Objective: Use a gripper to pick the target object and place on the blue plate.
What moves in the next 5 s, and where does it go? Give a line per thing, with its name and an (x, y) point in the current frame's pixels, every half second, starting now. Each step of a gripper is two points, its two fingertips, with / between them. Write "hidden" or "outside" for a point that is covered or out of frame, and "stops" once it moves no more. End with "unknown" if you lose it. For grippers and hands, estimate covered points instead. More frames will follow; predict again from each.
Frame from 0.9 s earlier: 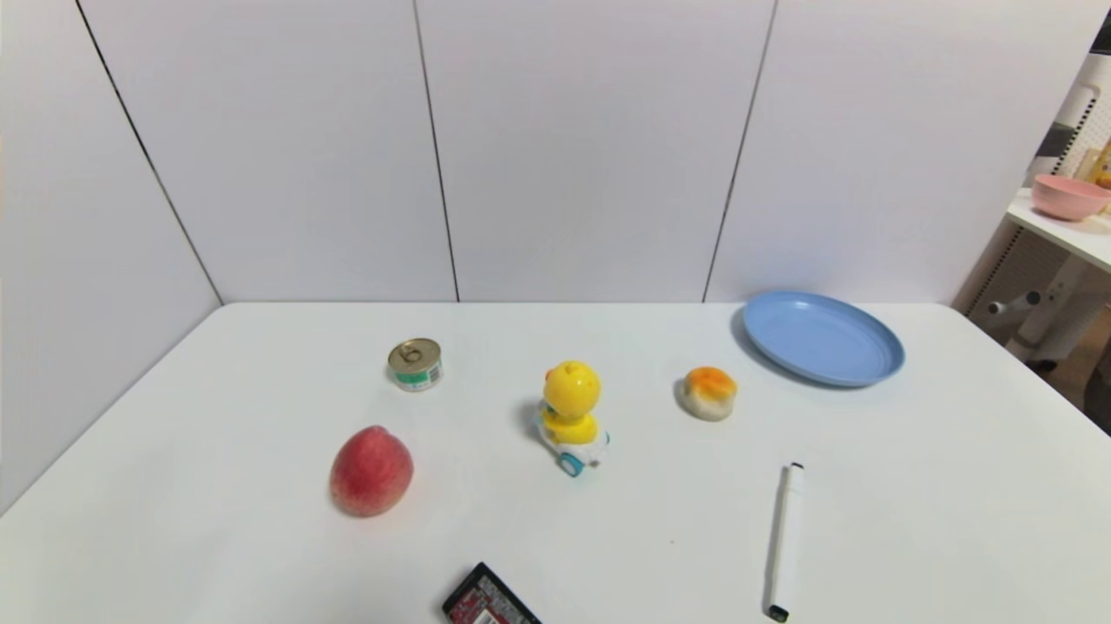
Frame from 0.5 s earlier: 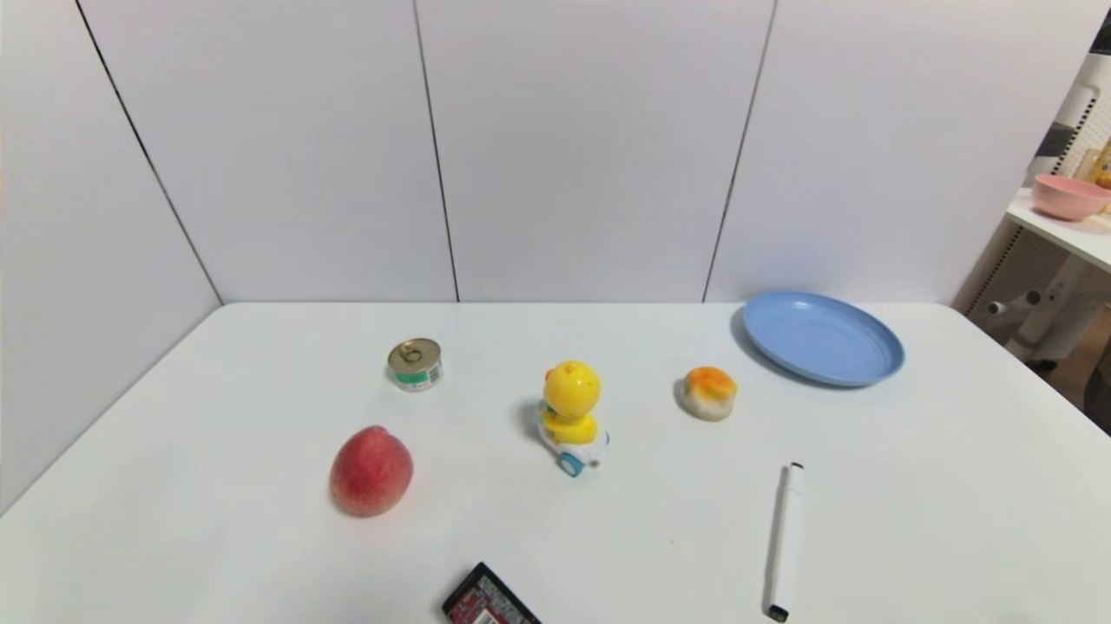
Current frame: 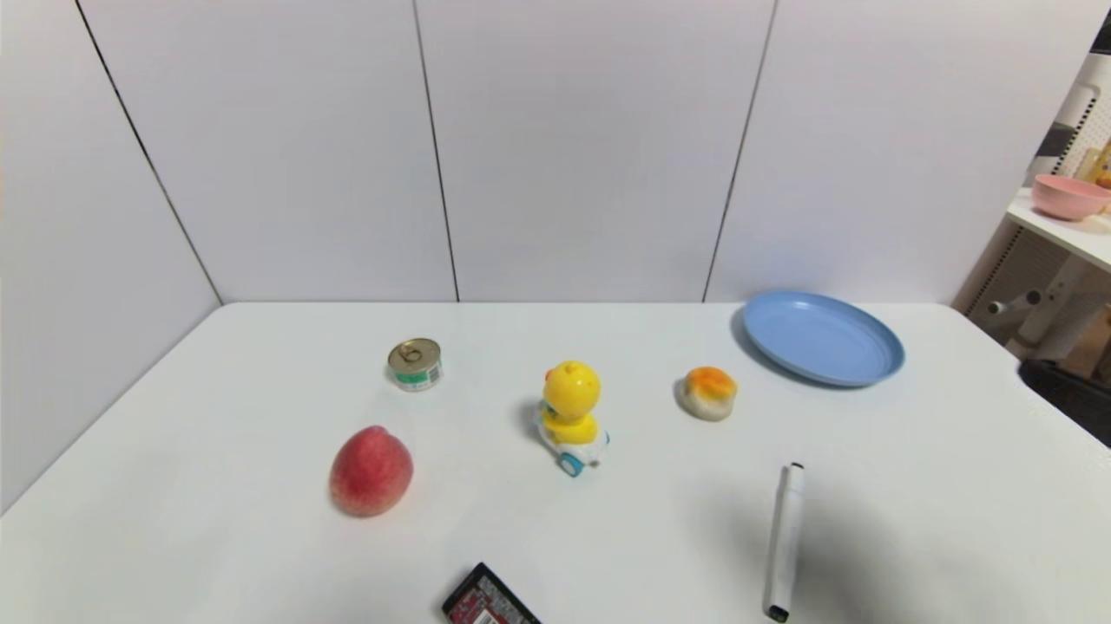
yellow duck toy on a white vehicle: (573, 419) (573, 419) (573, 419) (573, 419) (573, 419) (573, 419) (573, 414) (574, 408) (575, 402) (592, 375) (725, 275)
robot's right gripper: (1006, 359)/(1099, 315) (694, 368)/(764, 309) (593, 421)/(657, 365) (574, 454)/(634, 397) (556, 439)/(617, 385) (544, 426)/(606, 377) (535, 416)/(597, 370) (539, 411)/(591, 374) (563, 394)/(574, 386) (571, 368)/(583, 360) (702, 264)/(716, 260)

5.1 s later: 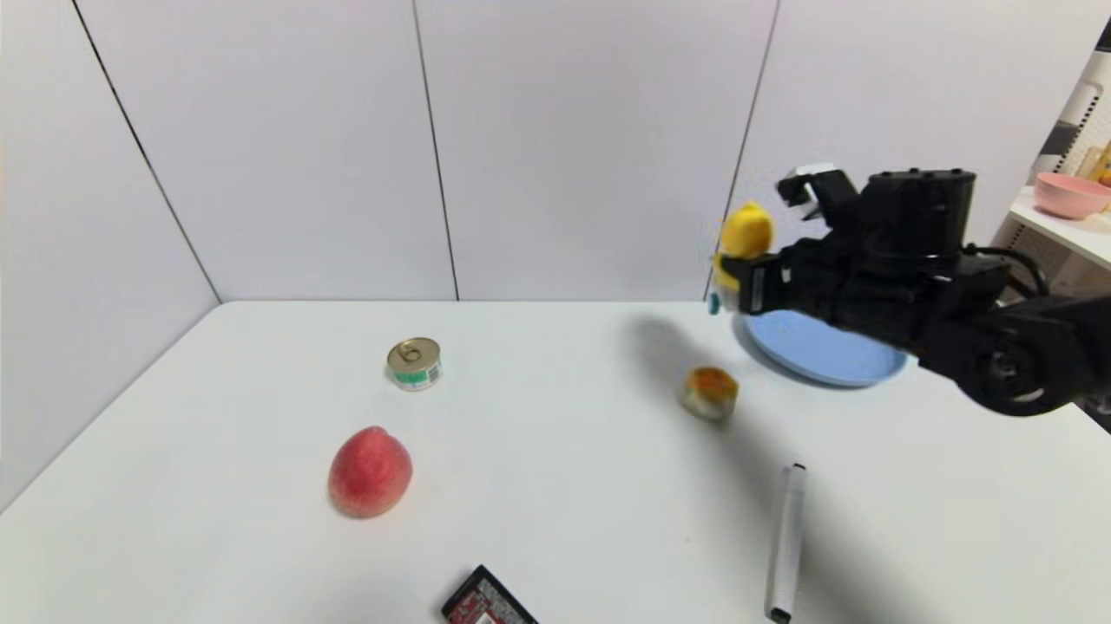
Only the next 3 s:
yellow duck toy on a white vehicle: (743, 262) (832, 286) (805, 286) stops
robot's right gripper: (732, 259)/(745, 256) (820, 284)/(834, 284) (801, 295)/(843, 294) (832, 290)/(898, 289) (959, 298)/(1063, 296) (1098, 545)/outside outside

